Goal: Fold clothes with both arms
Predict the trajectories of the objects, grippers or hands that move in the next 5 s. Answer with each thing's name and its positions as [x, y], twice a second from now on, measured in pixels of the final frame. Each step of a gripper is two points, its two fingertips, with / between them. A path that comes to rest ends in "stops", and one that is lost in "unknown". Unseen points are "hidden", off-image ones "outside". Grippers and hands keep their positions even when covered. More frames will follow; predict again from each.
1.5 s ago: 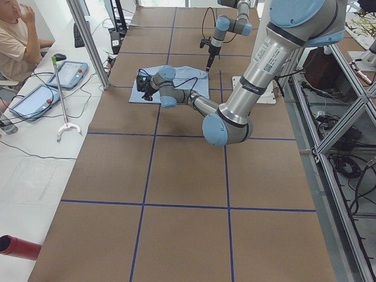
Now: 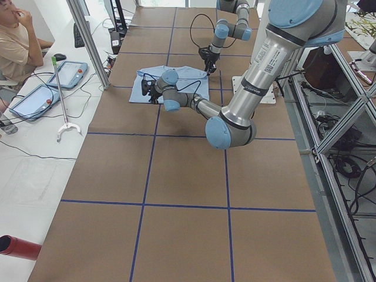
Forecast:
robot's right gripper: [208, 76]/[206, 72] [208, 76]/[206, 74] [206, 74]/[206, 74] [205, 70]/[205, 70] [207, 68]/[207, 68] [208, 67]/[208, 66] [209, 69]/[207, 64] [200, 71]/[199, 66] [196, 71]/[194, 68] stops

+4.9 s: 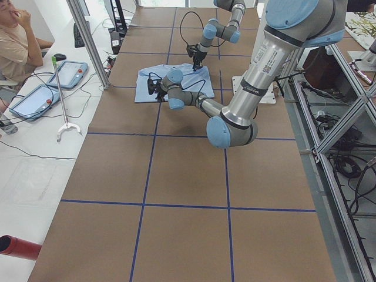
robot's right gripper: [195, 71]/[194, 70] [195, 73]/[194, 70] [195, 71]/[195, 71] [193, 69]/[193, 69] [195, 67]/[195, 67] [196, 67]/[195, 65] [197, 68]/[196, 63] [198, 68]/[200, 64] [199, 68]/[203, 64] [201, 69]/[205, 65] [202, 69]/[205, 67]

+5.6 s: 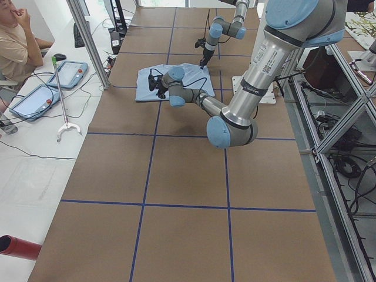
robot's left gripper: [157, 95]/[157, 89] [157, 95]/[157, 89] [157, 95]/[157, 89] [160, 92]/[159, 86] [183, 90]/[181, 84] [205, 95]/[203, 90] [218, 99]/[215, 94] stops

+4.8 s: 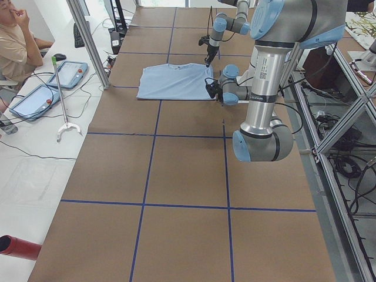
light blue shirt: [177, 82] [177, 82] [177, 82] [177, 82] [176, 81] [175, 81] [173, 82] [170, 83] stops
robot's left gripper: [217, 100]/[214, 94] [217, 99]/[214, 95] [215, 97]/[214, 96] [214, 88]/[214, 88] [218, 71]/[218, 71] [200, 65]/[200, 65] [180, 71]/[180, 71] [163, 80]/[163, 80] [144, 99]/[142, 92] [143, 103]/[142, 89] [138, 120]/[142, 105]
robot's right gripper: [208, 67]/[208, 67] [208, 67]/[208, 67] [208, 67]/[208, 67] [208, 66]/[208, 66] [208, 60]/[208, 59] [193, 56]/[194, 55] [178, 57]/[178, 57] [166, 63]/[167, 63] [148, 64]/[150, 61] [145, 50]/[148, 44] [152, 19]/[154, 16]

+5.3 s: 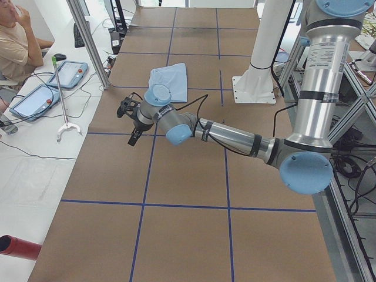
robot's left gripper: [131, 143]/[140, 128] [140, 169]/[147, 151] [159, 184]/[163, 165] [162, 186]/[166, 166] [161, 182]/[165, 163] [159, 180]/[164, 161] [163, 191]/[166, 171] [165, 200]/[168, 179] [171, 204]/[172, 183] [172, 205]/[173, 185] [172, 207]/[176, 186]
robot's right gripper: [161, 7]/[162, 3] [173, 0]/outside [181, 5]/[182, 0] [184, 10]/[184, 5] [185, 10]/[185, 5] [186, 12]/[186, 7] stops

